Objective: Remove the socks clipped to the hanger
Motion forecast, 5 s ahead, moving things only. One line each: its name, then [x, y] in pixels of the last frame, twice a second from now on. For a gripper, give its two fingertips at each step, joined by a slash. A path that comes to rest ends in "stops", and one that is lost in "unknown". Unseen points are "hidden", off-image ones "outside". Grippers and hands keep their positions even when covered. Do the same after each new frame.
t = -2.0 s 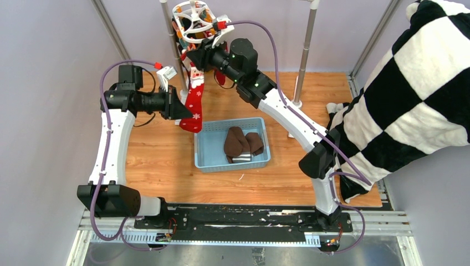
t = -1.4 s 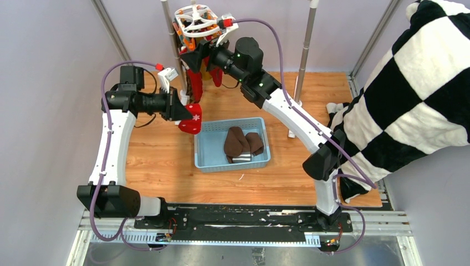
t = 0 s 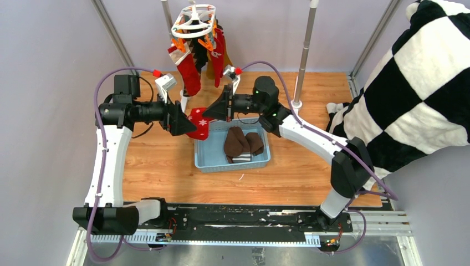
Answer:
red snowflake sock: [198, 123] [228, 139] [240, 151] stops
red sock with white cuff: [186, 70] [183, 69] [181, 69] [179, 68] [177, 67] [177, 67] [178, 66] [182, 73] [188, 78] [208, 77] [218, 76]
brown argyle sock: [191, 57] [191, 58] [192, 59] [192, 59] [192, 61] [192, 61] [192, 61] hidden hidden [188, 68] [193, 76]
red bear sock: [217, 57] [215, 58] [214, 58] [213, 58] [212, 58] [210, 59] [208, 59] [211, 59] [215, 59] [221, 53] [224, 53]
mustard yellow sock: [220, 57] [224, 54] [226, 54] [227, 55] [228, 57] [227, 57] [226, 59] [225, 60] [222, 58] hidden [205, 74]
left gripper: [192, 123]/[196, 130] [172, 93]/[189, 120] [165, 90]/[183, 117] [158, 82]/[178, 107] [149, 65]/[172, 87] [158, 53]/[177, 72] [171, 65]/[176, 70] [178, 71]/[179, 74] [181, 71]/[182, 74] [204, 69]/[205, 72] [216, 72]/[216, 75]
right gripper: [203, 113]/[204, 116] [232, 129]/[234, 133] [243, 135]/[247, 142] [236, 129]/[242, 139] [227, 122]/[235, 133] [233, 123]/[241, 137] [236, 124]/[246, 138] [234, 122]/[245, 137] [229, 119]/[242, 134] [222, 102]/[238, 121] [218, 98]/[235, 117]

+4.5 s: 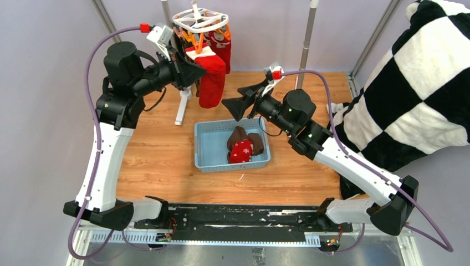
red sock with white cuff: [210, 76] [219, 76] [210, 80] [215, 79] [214, 83] [204, 88] [202, 87] [200, 86] stops
brown argyle sock: [188, 68] [193, 77] [191, 73] [194, 72] [194, 71] [191, 69] [190, 69] hidden hidden hidden hidden
left gripper: [206, 69]/[206, 72] [217, 73]/[217, 76] [203, 72]/[219, 89] [178, 66]/[198, 88] [175, 63]/[202, 83] [196, 76]/[206, 83] [202, 82]/[203, 84] stops
right gripper: [222, 101]/[238, 120] [218, 98]/[234, 117] [217, 93]/[223, 100] [225, 91]/[226, 94] [221, 96]/[221, 99] [209, 105]/[216, 111] [202, 90]/[217, 101] [196, 53]/[211, 68] [194, 50]/[209, 65] [203, 48]/[214, 62] [204, 57]/[214, 71]

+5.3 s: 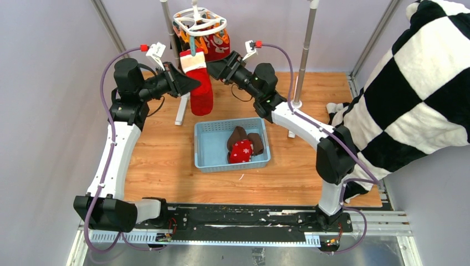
red sock with white cuff: [198, 82] [198, 84] [198, 85] [197, 85] [195, 85] [194, 85] [193, 86] [193, 90] [192, 99] [191, 106] [191, 107]
left gripper: [201, 82]/[201, 85] [201, 83]/[201, 86] [201, 84]/[201, 86] [200, 84]/[200, 87] [198, 85]/[198, 87] [198, 86]/[198, 88] [197, 86]/[197, 89] [196, 88]/[196, 90] [196, 90]/[196, 93] stops
right gripper: [206, 64]/[214, 76] [209, 62]/[221, 76] [202, 60]/[217, 75] [193, 53]/[208, 67] [186, 42]/[199, 56] [186, 40]/[197, 53] [186, 39]/[195, 50] [187, 40]/[195, 51] [188, 45]/[199, 59] [193, 56]/[207, 69] [198, 80]/[209, 88]

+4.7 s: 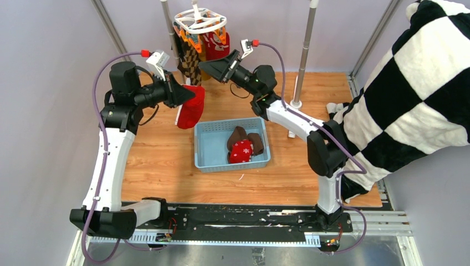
red sock with white cuff: [191, 107] [192, 107] [207, 110] [227, 134] [238, 149] stops
left gripper: [195, 93]/[195, 96] [196, 94]/[196, 96] [183, 80]/[202, 101] [182, 88]/[197, 112] [181, 85]/[191, 107] [178, 66]/[188, 85] [178, 61]/[186, 76] [179, 63]/[184, 77] [182, 60]/[188, 75] [185, 58]/[191, 72] [183, 68]/[188, 80]
right gripper: [198, 65]/[213, 77] [196, 93]/[202, 98] [210, 104]/[212, 106] [232, 127]/[234, 131] [240, 142]/[246, 148] [234, 143]/[242, 150] [236, 143]/[245, 151] [236, 140]/[246, 149] [237, 138]/[247, 147] stops

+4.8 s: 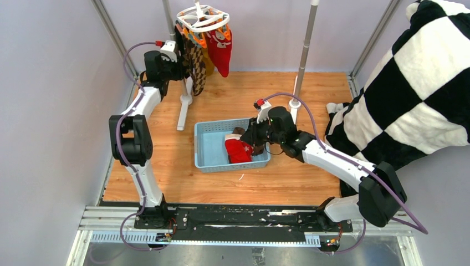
brown argyle sock: [196, 65] [197, 84] [193, 88] [192, 88] [191, 88] [190, 95] [190, 103] [193, 113] [194, 110] stops
white round clip hanger: [203, 23] [201, 34] [199, 41] [198, 42] stops
red bear sock: [220, 51] [217, 63] [216, 70] stops
mustard yellow sock: [208, 54] [202, 65] [202, 72] [201, 74] [201, 73] [200, 73] [198, 78] [198, 80] [198, 78] [198, 78] hidden
white metal clothes rack: [241, 59] [237, 67] [236, 69] stops
left gripper: [184, 60]/[189, 74] [181, 79]/[184, 90] [178, 81]/[182, 98] [171, 92]/[181, 112] [156, 89]/[171, 111] [157, 93]/[179, 114] [168, 107]/[186, 127] [178, 117]/[188, 126] [191, 122]/[191, 124] stops
right gripper: [240, 138]/[250, 146] [240, 139]/[251, 148] [217, 124]/[230, 137] [193, 104]/[197, 122] [186, 91]/[191, 101] [184, 92]/[188, 97] [183, 106]/[186, 110] [185, 112]/[189, 116] [194, 97]/[210, 112] [186, 85]/[199, 101] [176, 71]/[189, 91]

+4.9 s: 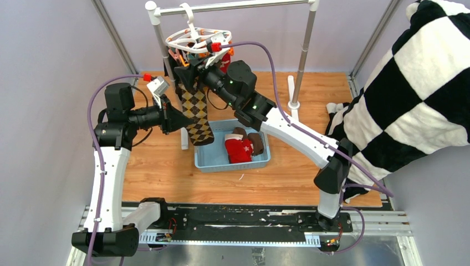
left gripper: [194, 120]/[194, 123] [194, 120]/[194, 122] [193, 118]/[193, 121] [193, 117]/[193, 119] [194, 117]/[194, 119] [196, 117]/[196, 119] [197, 117]/[197, 119] [199, 116]/[199, 119] [200, 116]/[200, 119] stops
right gripper: [175, 70]/[189, 90] [181, 80]/[192, 97] [186, 82]/[195, 98] [173, 74]/[182, 91] [173, 72]/[182, 88] [173, 71]/[182, 86] [174, 70]/[183, 84] [174, 69]/[183, 82] [175, 68]/[183, 80] [175, 67]/[183, 79] [176, 66]/[183, 77]

